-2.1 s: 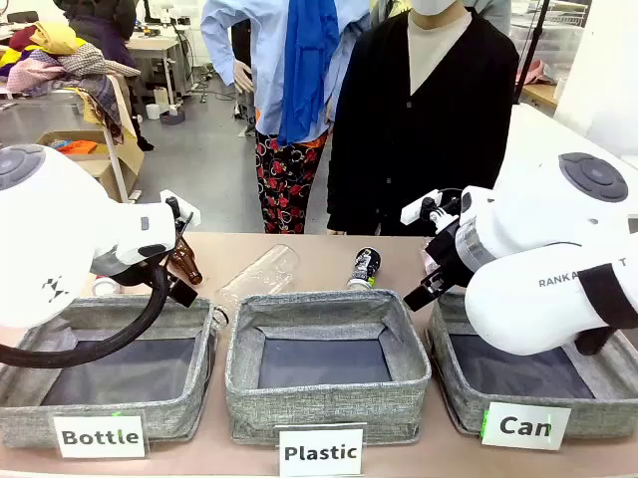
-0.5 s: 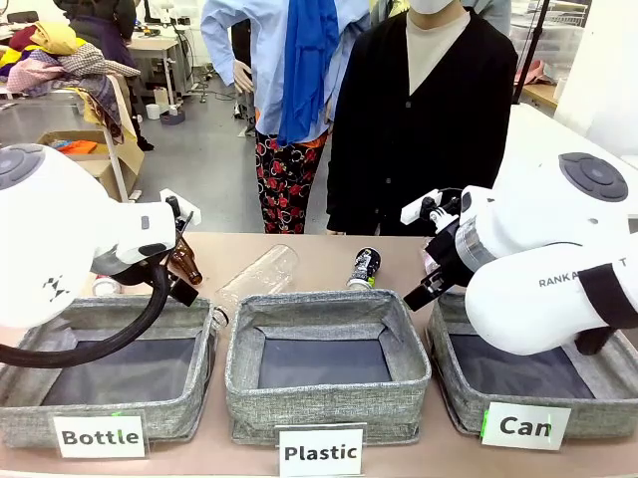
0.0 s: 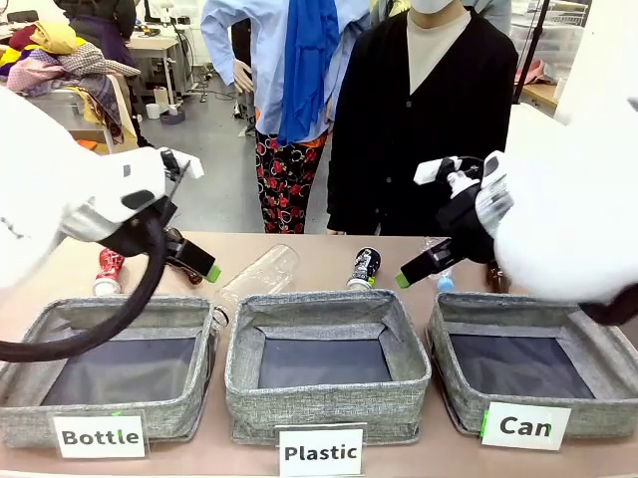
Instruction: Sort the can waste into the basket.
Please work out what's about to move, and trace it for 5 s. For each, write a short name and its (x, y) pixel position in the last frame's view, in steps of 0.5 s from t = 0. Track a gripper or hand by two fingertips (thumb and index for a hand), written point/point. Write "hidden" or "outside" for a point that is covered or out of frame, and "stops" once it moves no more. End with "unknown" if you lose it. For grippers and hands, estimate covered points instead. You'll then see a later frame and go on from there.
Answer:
hand on the left: (344, 236)/(335, 242) (344, 236)/(335, 242) (343, 236)/(334, 242) (343, 236)/(334, 242) (339, 236)/(330, 242) (324, 231)/(316, 239) (300, 222)/(291, 232) (267, 218)/(255, 230) (203, 238)/(176, 244) (193, 234)/(163, 251) (187, 229)/(154, 256)
robot's left gripper: (215, 276)/(178, 259) (155, 261)/(138, 265) outside outside/(9, 285) outside/(6, 289) stops
robot's right gripper: (435, 266)/(398, 281) (482, 255)/(458, 233) (582, 256)/(582, 211) (636, 280)/outside (632, 283)/outside (618, 275)/(620, 226) (541, 257)/(510, 220) (504, 272)/(461, 249) (493, 269)/(448, 244) (441, 264)/(396, 240) (413, 261)/(371, 243)

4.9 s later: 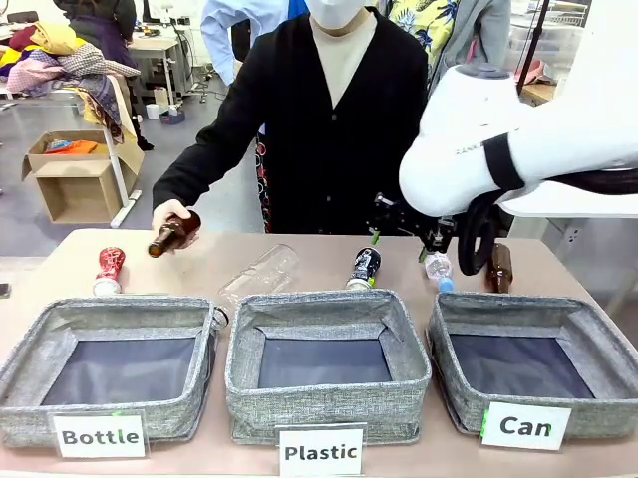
brown glass bottle: (175, 233) (155, 312) (168, 360) (172, 358) (161, 360) (148, 361) (139, 361) stops
black can: (364, 270) (364, 270) (364, 270) (368, 270) (372, 271) (392, 260) (474, 267) (555, 290) (543, 301) (499, 338) (491, 336)
hand on the left: (189, 216)/(159, 242) (178, 279)/(133, 313) (170, 327)/(140, 345) (217, 211)/(209, 222) (306, 235)/(300, 242) outside outside outside outside outside (322, 233)/(316, 238)
hand on the right: outside outside outside outside outside outside outside outside outside (440, 222)/(449, 229) (480, 258)/(512, 261)
robot's left gripper: outside/(6, 290) outside/(6, 290) outside/(6, 290) outside/(6, 290) outside outside/(3, 297) (15, 265)/(10, 303) stops
robot's right gripper: (418, 260)/(375, 241) (394, 266)/(354, 254) (394, 276)/(355, 268) (378, 278)/(371, 277) (386, 279)/(365, 275) (396, 253)/(374, 249) (473, 260)/(449, 265) (539, 290)/(531, 304) (537, 283)/(525, 310) (537, 281)/(522, 314) (536, 313)/(513, 320)

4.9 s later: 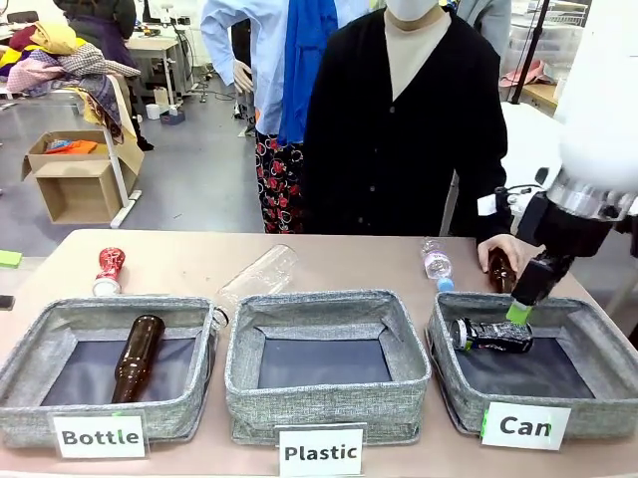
brown glass bottle: (501, 271) (482, 223) (386, 192) (307, 191) (207, 267) (176, 344) (173, 358) stops
hand on the left: (308, 237)/(301, 242) (377, 215)/(378, 224) (396, 179)/(373, 199) (320, 177)/(311, 204) (230, 251)/(195, 264) (196, 323)/(160, 334) (220, 240)/(204, 246) (287, 227)/(280, 233) (308, 234)/(300, 240) outside outside
hand on the right: (484, 270)/(516, 270) (464, 209)/(492, 223) (396, 178)/(396, 193) (368, 178)/(362, 182) (360, 181)/(353, 188) (361, 185)/(357, 195) (363, 188)/(357, 196) (363, 186)/(356, 192) (349, 181)/(340, 186) (337, 181)/(328, 187) (346, 185)/(337, 191)
robot's left gripper: (15, 265)/(10, 303) (15, 265)/(10, 303) (15, 265)/(10, 303) (16, 265)/(10, 303) (16, 265)/(10, 303) outside outside outside (48, 198)/(8, 223) (104, 236)/(58, 244) (106, 235)/(60, 242)
robot's right gripper: (535, 306)/(513, 322) (558, 312)/(557, 277) (559, 258)/(579, 199) (557, 266)/(576, 206) stops

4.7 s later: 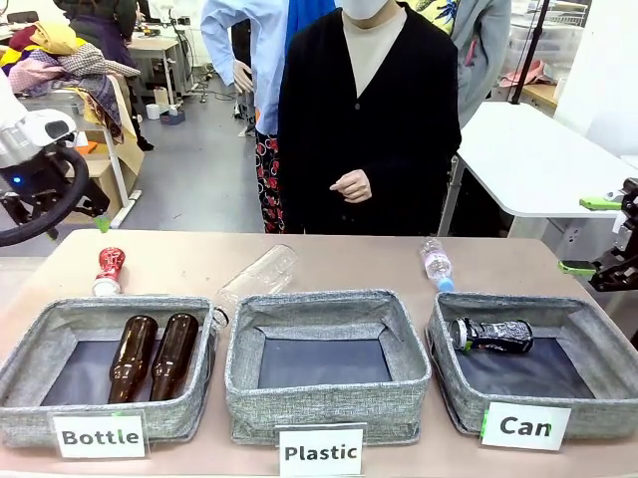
red can: (109, 272) (109, 272) (109, 272) (109, 272) (109, 272) (107, 269) (90, 254) (50, 239) (57, 296) (75, 293) (118, 275)
large clear plastic bottle: (256, 282) (256, 282) (256, 282) (256, 282) (259, 277) (278, 255) (313, 264) (338, 337) (317, 353) stops
hand on the left: outside outside (304, 232)/(290, 234) (304, 239)/(282, 237) (297, 266)/(260, 261) (310, 234)/(274, 233) (337, 239)/(307, 239) (352, 294)/(339, 303) (328, 282)/(314, 298) (332, 213)/(324, 216) (326, 233)/(320, 240)
hand on the right: (339, 182)/(330, 188) (351, 186)/(342, 192) (364, 190)/(355, 196) (382, 195)/(373, 201) (388, 197)/(379, 203) (384, 196)/(375, 202) (391, 198)/(383, 204) (405, 200)/(399, 207) (400, 197)/(393, 204) (395, 197)/(387, 203) (368, 191)/(360, 196)
robot's left gripper: (104, 231)/(58, 238) (109, 238)/(63, 242) (129, 253)/(89, 254) (131, 272)/(91, 274) (122, 276)/(103, 278) (124, 276)/(107, 279) (110, 257)/(100, 259) (59, 246)/(53, 243) (66, 310)/(71, 301) (85, 308)/(92, 299) (140, 286)/(147, 276)

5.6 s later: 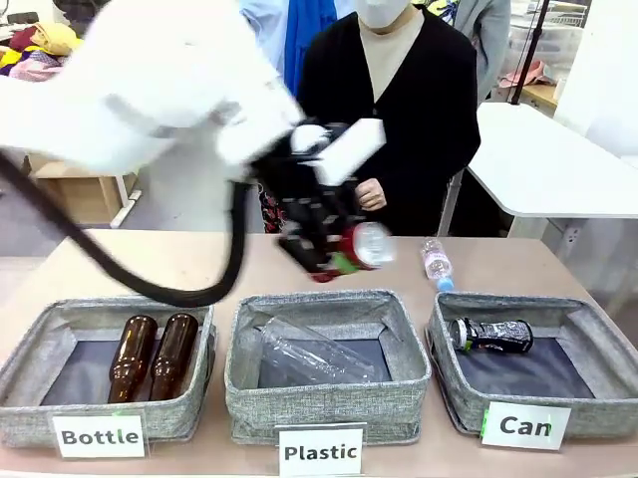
red can: (350, 253) (508, 295) (547, 309) (556, 315) (554, 347) (548, 374) stops
small water bottle with blue cap: (437, 264) (437, 264) (436, 264) (434, 264) (430, 256) (402, 228) (351, 254) (326, 304) (332, 323) (341, 337) (344, 346)
hand on the right: (357, 188)/(351, 194) outside outside outside (414, 246)/(433, 246) (397, 219)/(407, 232) (353, 234)/(363, 258) (329, 280)/(345, 304) (341, 253)/(345, 267) outside outside
robot's left gripper: (373, 273)/(382, 261) (530, 310)/(536, 299) (581, 344)/(585, 333) (568, 331)/(572, 320) (565, 338)/(573, 316) (556, 338)/(570, 301) (551, 317)/(561, 279) (525, 276)/(530, 241) (533, 281)/(537, 246) (532, 277)/(537, 243) (512, 234)/(502, 213)

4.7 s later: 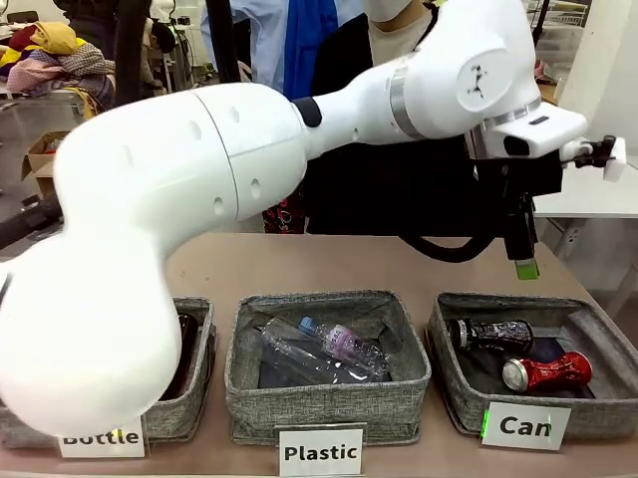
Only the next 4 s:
robot's left gripper: (531, 273)/(533, 241) (479, 193)/(464, 180) (376, 127)/(361, 134) (260, 130)/(254, 159) (126, 221)/(123, 247) (81, 246)/(91, 271) (119, 213)/(131, 239) (109, 226)/(120, 251) (109, 225)/(120, 251)
robot's right gripper: outside (627, 292)/(621, 240) (528, 247)/(524, 197) (490, 230)/(484, 181) (491, 232)/(485, 184) (480, 236)/(478, 185) (475, 268)/(471, 217) stops

